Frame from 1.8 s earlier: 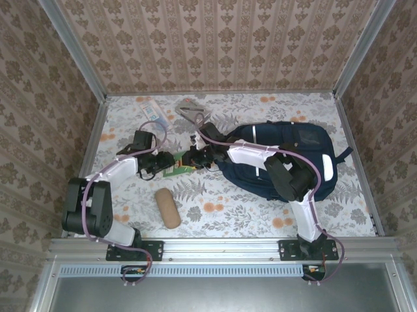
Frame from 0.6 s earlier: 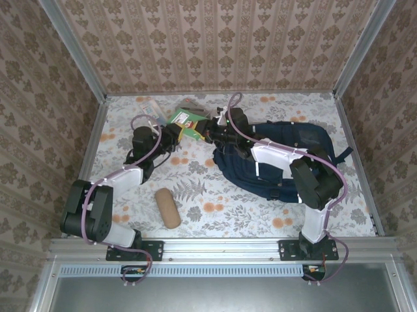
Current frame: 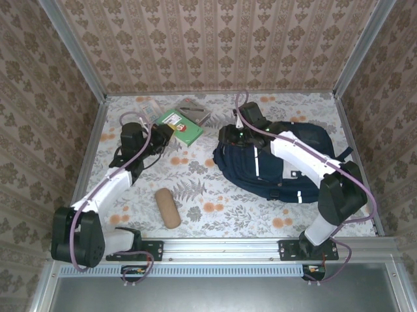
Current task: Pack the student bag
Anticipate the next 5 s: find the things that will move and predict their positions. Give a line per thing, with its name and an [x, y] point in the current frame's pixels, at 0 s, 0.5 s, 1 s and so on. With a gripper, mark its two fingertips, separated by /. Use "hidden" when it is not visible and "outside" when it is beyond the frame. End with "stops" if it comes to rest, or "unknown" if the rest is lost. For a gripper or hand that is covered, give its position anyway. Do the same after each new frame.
navy backpack: [277, 161] [277, 161] [276, 161] [268, 156] [261, 152] [260, 152] [259, 152] [257, 154] [256, 156] stops
green book: [179, 127] [179, 137] [184, 139] [214, 148] [244, 157] hidden hidden hidden hidden hidden hidden
grey notebook: [194, 112] [194, 112] [194, 112] [194, 112] [194, 112] [194, 112] [194, 112] [194, 112] [192, 115] [188, 123] [185, 131]
robot's left gripper: [174, 129]/[174, 129] [173, 139]/[173, 138] [178, 141]/[179, 141] [211, 139]/[211, 139] [236, 152]/[237, 152] [252, 156]/[261, 150] [226, 143]/[240, 136] [208, 144]/[223, 138] [193, 118]/[208, 113] [199, 110]/[211, 102] [194, 124]/[206, 116]
robot's right gripper: [220, 137]/[229, 139] [240, 153]/[251, 151] [246, 147]/[247, 147] [245, 138]/[246, 137] [255, 127]/[255, 127] [255, 126]/[255, 127] [256, 128]/[256, 128] [255, 131]/[255, 131] [254, 137]/[255, 137] [251, 140]/[251, 140] [248, 141]/[248, 141]

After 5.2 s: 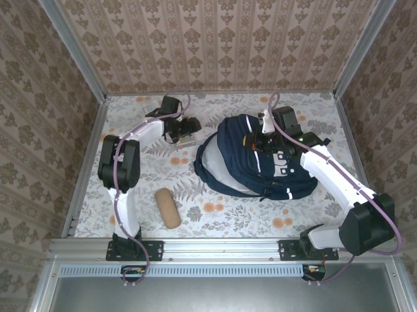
robot's left gripper: [184, 136]/[198, 129] [166, 149]/[186, 146] [169, 143]/[191, 143] [173, 144]/[191, 145] [171, 146]/[188, 146] [195, 153]/[213, 155] [218, 159]/[235, 161] [226, 152]/[247, 153] [217, 153]/[239, 154] [198, 143]/[221, 142] [162, 169]/[184, 163]
robot's right gripper: [245, 142]/[245, 142] [241, 143]/[242, 143] [240, 144]/[241, 144] [241, 144]/[241, 144] [240, 143]/[241, 143] [245, 137]/[245, 137] [245, 131]/[246, 131] [248, 130]/[248, 130] [247, 132]/[247, 132] [247, 134]/[247, 134] [245, 136]/[246, 136]

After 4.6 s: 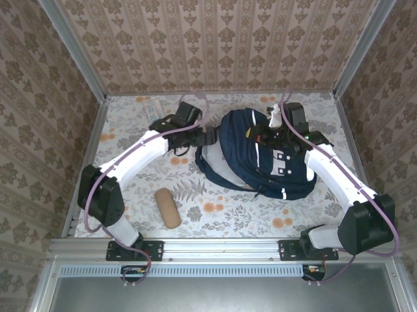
tan glasses case: [167, 208] [167, 208] [167, 208] [178, 196] [197, 175] [211, 163] [218, 164] [220, 169] [221, 170] [226, 174] [231, 180]
robot's left gripper: [190, 140]/[212, 138] [158, 179]/[181, 172] [157, 207]/[178, 199] [166, 208]/[178, 204] [190, 176]/[202, 172] [210, 162]/[220, 154] [218, 169]/[226, 159] [216, 171]/[228, 156] [204, 163]/[219, 151] [210, 159]/[227, 151] [220, 166]/[235, 157]

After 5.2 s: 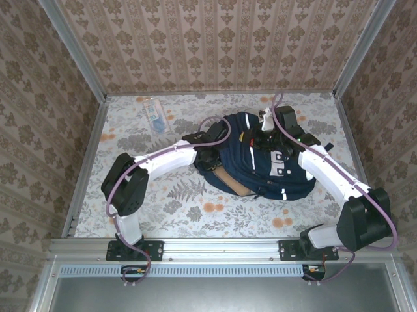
clear packet of blue pens: [156, 116] [156, 116] [156, 116] [156, 116] [156, 116] [156, 116] [156, 116] [156, 116] [158, 121] [162, 142] [171, 162]
robot's left gripper: [216, 166]/[233, 158] [199, 171]/[209, 168] [198, 171]/[213, 167] [204, 170]/[204, 170] [209, 167]/[209, 167] [210, 175]/[214, 174] [185, 161]/[197, 157] [160, 127]/[169, 122] [159, 122]/[166, 117] [167, 152]/[174, 146] [174, 171]/[183, 165]

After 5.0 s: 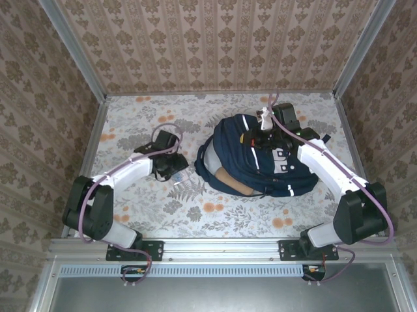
clear packet of blue pens: [171, 162] [171, 162] [171, 162] [173, 164] [176, 155] [187, 146] [209, 147] [218, 149] [218, 151] [220, 153] [222, 150]
robot's left gripper: [174, 171]/[184, 166] [150, 141]/[160, 138] [153, 142]/[162, 141] [160, 143]/[160, 143] [163, 128]/[163, 128] [178, 123]/[178, 123] [206, 132]/[207, 132] [216, 127]/[216, 127] [212, 119]/[213, 119] [207, 123]/[220, 123] [203, 130]/[216, 129]
robot's right gripper: [241, 140]/[241, 140] [240, 140]/[241, 141] [240, 140]/[241, 140] [240, 140]/[240, 140] [241, 139]/[242, 139] [246, 134]/[246, 135] stops

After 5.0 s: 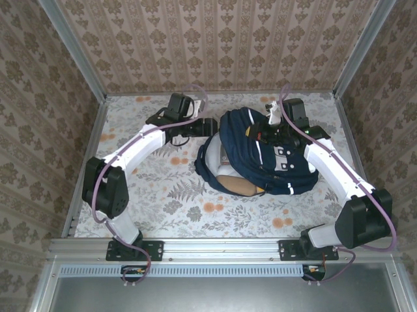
navy backpack: [256, 155] [256, 155] [256, 155] [256, 155] [256, 155] [256, 157] [256, 159] [257, 158] [246, 152] [226, 148] [222, 148]
clear packet of blue pens: [222, 150] [218, 146] [215, 142] [221, 141] [230, 149] [234, 164] hidden hidden hidden hidden hidden
robot's left gripper: [203, 130]/[216, 129] [215, 142]/[227, 142] [215, 142]/[215, 142] [217, 136]/[217, 136] [235, 150]/[236, 149] [219, 157]/[235, 152] [195, 147]/[209, 144] [206, 148]/[207, 148] [192, 163]/[193, 163] [202, 188]/[212, 188] [183, 167]/[199, 165]
robot's right gripper: [247, 133]/[247, 133] [247, 133]/[247, 133] [246, 134]/[247, 134] [246, 134]/[247, 134] [247, 134]/[247, 134] [245, 132]/[248, 133] [249, 145]/[253, 147] [256, 180]/[260, 182] [256, 180]/[260, 182] [256, 149]/[260, 150] [260, 149]/[268, 152]

